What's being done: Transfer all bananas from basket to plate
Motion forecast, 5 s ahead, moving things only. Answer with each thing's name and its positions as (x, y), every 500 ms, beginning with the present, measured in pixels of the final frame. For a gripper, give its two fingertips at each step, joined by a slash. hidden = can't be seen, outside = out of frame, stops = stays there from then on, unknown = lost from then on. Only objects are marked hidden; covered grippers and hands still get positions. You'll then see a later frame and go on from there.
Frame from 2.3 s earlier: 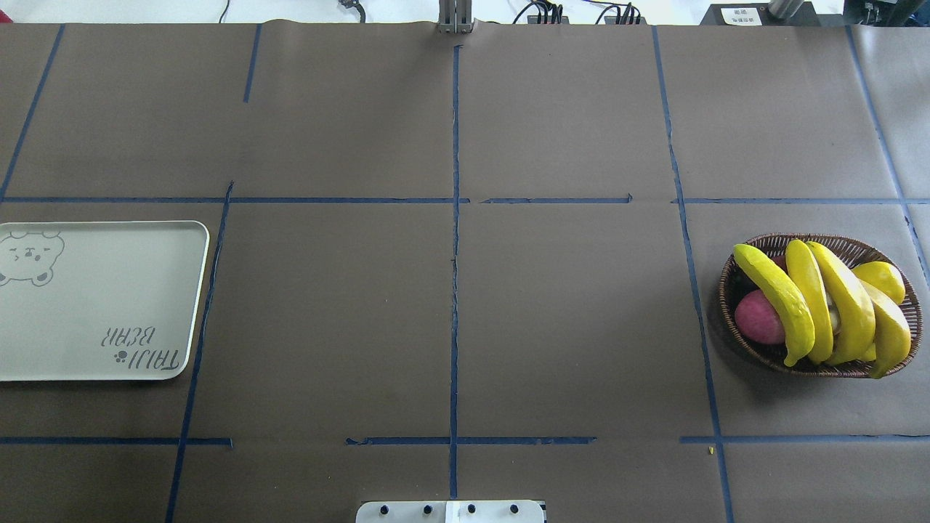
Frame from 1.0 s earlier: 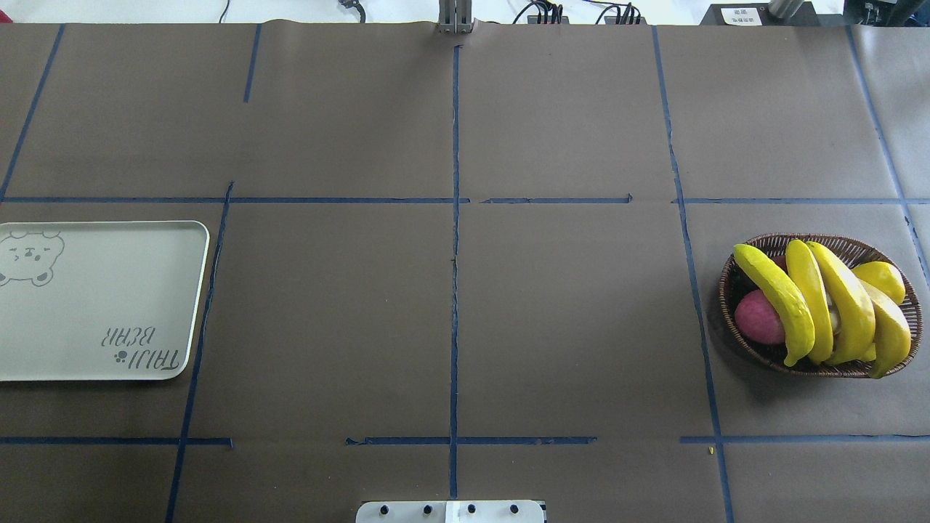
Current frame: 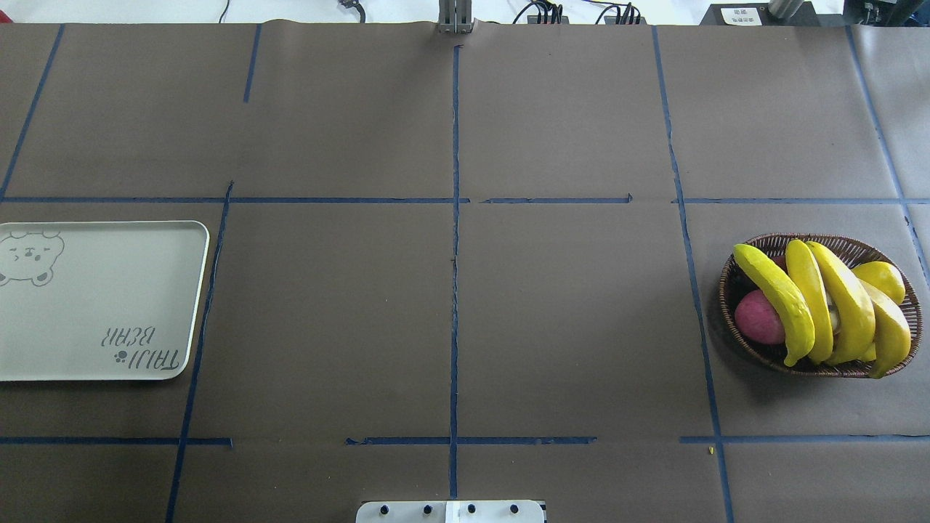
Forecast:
yellow banana: (779, 299) (779, 299) (779, 299) (779, 299) (779, 299) (779, 299) (780, 299) (781, 290) (779, 274) (704, 220) (577, 206)
robot's left gripper: outside outside outside outside outside outside outside outside outside outside outside/(10, 166)
robot's right gripper: outside outside (863, 199)/(923, 197) (781, 253)/(840, 252) (755, 292)/(812, 287) (769, 309)/(825, 305) (781, 311)/(810, 309) (779, 312)/(800, 310) (787, 289)/(808, 288) (716, 232)/(737, 233) (569, 209)/(590, 217)

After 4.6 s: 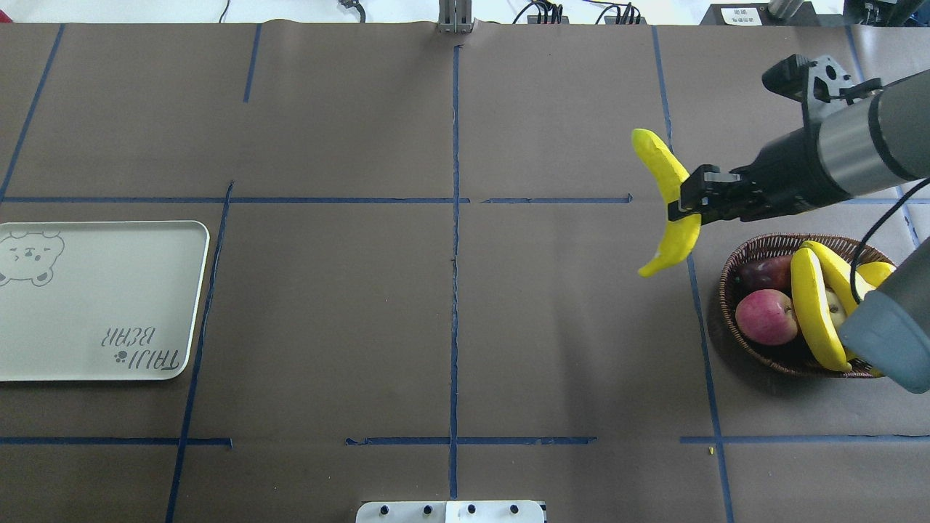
yellow banana: (670, 202) (540, 207) (450, 263) (435, 274) (430, 282) (427, 290) (427, 291) (391, 288) (240, 280) (89, 271) (35, 274)
robot's left gripper: outside (9, 177)/(58, 155) (179, 168)/(220, 128) (307, 200)/(353, 160) (390, 236)/(440, 202) (417, 260)/(465, 231) (432, 256)/(451, 244) (428, 250)/(447, 239) (347, 220)/(365, 209) (126, 224)/(145, 216) (8, 251)/(28, 244)
robot's right gripper: (669, 215)/(691, 219) (530, 223)/(551, 232) (442, 289)/(463, 297) (427, 303)/(448, 309) (419, 308)/(441, 314) (416, 310)/(438, 315) (411, 316)/(439, 322) (400, 315)/(458, 328) (448, 268)/(508, 287) (540, 223)/(604, 236) (571, 222)/(634, 229)

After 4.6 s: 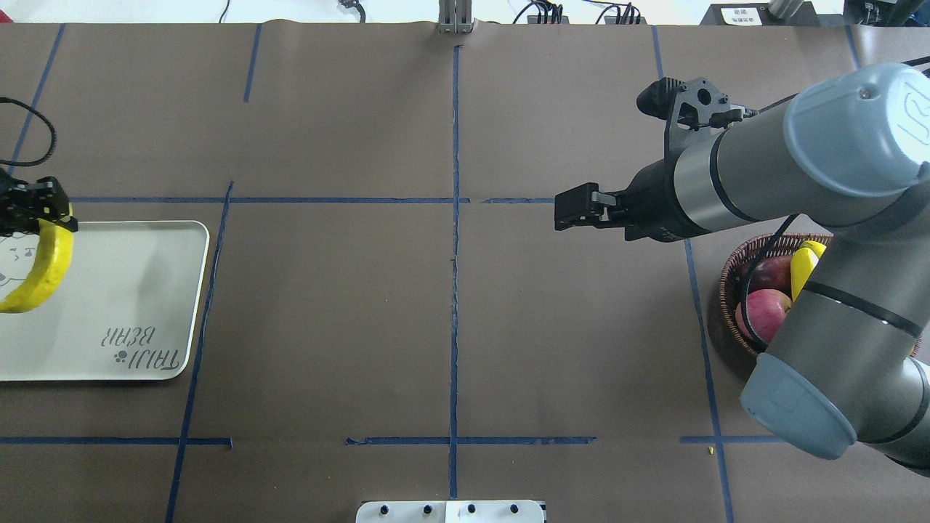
yellow banana: (45, 269) (31, 276) (16, 283) (9, 286) stops
robot's left gripper: (67, 232)/(87, 225) (3, 255)/(24, 248) outside/(23, 250) outside/(42, 231) (18, 225)/(69, 204) (53, 228)/(103, 204) (58, 228)/(108, 205) (60, 229)/(110, 205) stops
robot's right gripper: (556, 223)/(620, 233) (573, 220)/(636, 227) (579, 216)/(642, 223) (634, 214)/(696, 216) (748, 227)/(809, 219) (799, 262)/(861, 255) (794, 289)/(855, 283) (785, 330)/(843, 320) (787, 340)/(843, 329) (795, 340)/(843, 331) (801, 332)/(829, 327)

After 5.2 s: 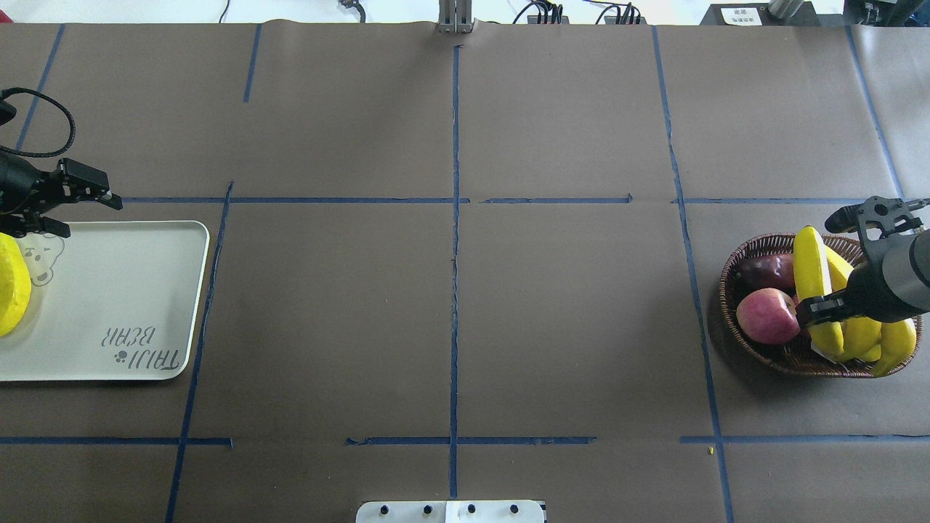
yellow banana: (817, 292) (717, 286) (618, 280) (518, 274) (468, 298) (423, 325) (405, 336) (405, 336) (405, 337) (394, 328) (355, 286)
robot's left gripper: (67, 231)/(116, 205) (78, 223)/(127, 199) (140, 196)/(186, 167) (250, 184)/(292, 147) (346, 225)/(392, 187) (396, 280)/(447, 249) (405, 290)/(456, 259) (404, 293)/(455, 262) (420, 298)/(448, 280) (423, 302)/(446, 286) (411, 279)/(431, 263)
robot's right gripper: (800, 321)/(828, 316) (744, 284)/(772, 280) (596, 234)/(617, 244) (456, 318)/(477, 323) (388, 368)/(411, 369) (374, 371)/(399, 371) (372, 371)/(396, 372) (371, 371)/(396, 371) (371, 370)/(396, 371) (358, 367)/(393, 369) (358, 365)/(408, 367)

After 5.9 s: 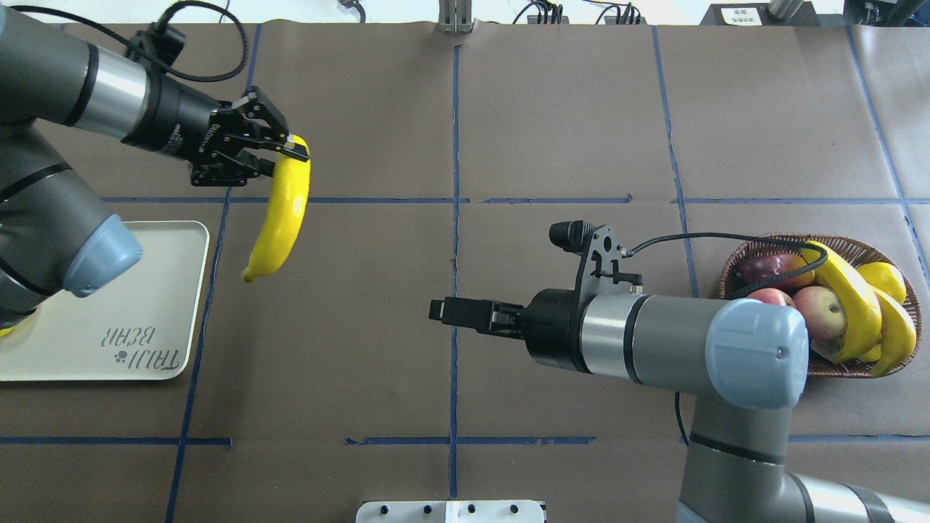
yellow banana: (282, 208) (106, 266) (66, 287) (54, 295) stops
robot's left gripper: (215, 180)/(231, 166) (84, 239)/(104, 230) (48, 261)/(69, 254) (25, 267)/(70, 255) (25, 254)/(81, 239) (54, 232)/(112, 212) (89, 239)/(145, 215) (93, 240)/(149, 216) stops
robot's right gripper: (481, 266)/(535, 277) (591, 212)/(650, 218) (632, 201)/(690, 207) (645, 193)/(704, 200) (705, 211)/(764, 213) (813, 242)/(872, 240) (920, 297)/outside (928, 312)/outside (899, 320)/outside (891, 329)/outside (891, 332)/(929, 329)

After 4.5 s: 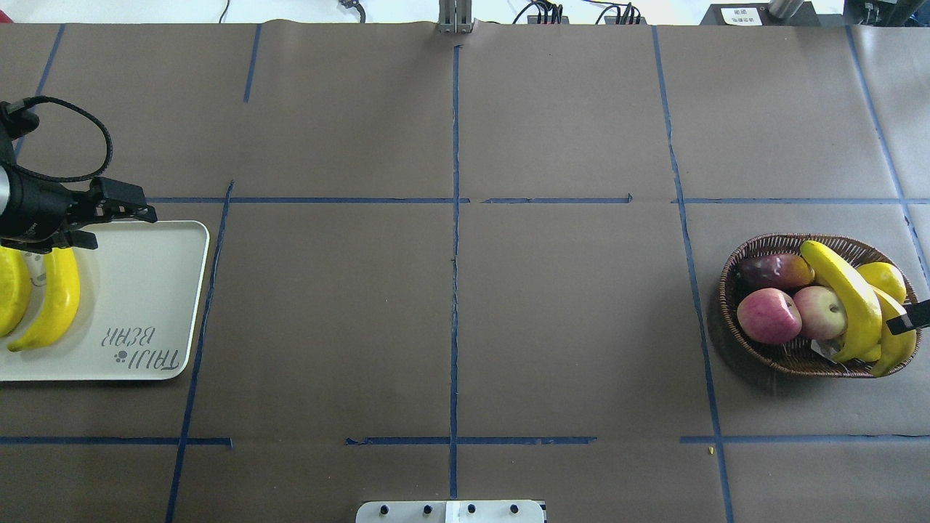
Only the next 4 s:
yellow banana: (894, 330) (892, 325) (890, 321) (872, 287) (834, 220) (796, 154) (682, 128) (506, 186) (459, 219)
robot's left gripper: (96, 240)/(151, 216) (96, 240)/(152, 216) (96, 240)/(152, 216) (96, 241)/(152, 217) (99, 240)/(155, 216) (117, 229)/(172, 205) (209, 216)/(258, 178) (323, 222)/(368, 171) (378, 223)/(423, 171)
robot's right gripper: (891, 329)/outside (891, 332)/(928, 329) (892, 333)/(909, 330) (893, 322)/(909, 318) outside (871, 162)/(888, 166) (646, 148)/(665, 156) (496, 219)/(518, 224) (448, 258)/(471, 260)

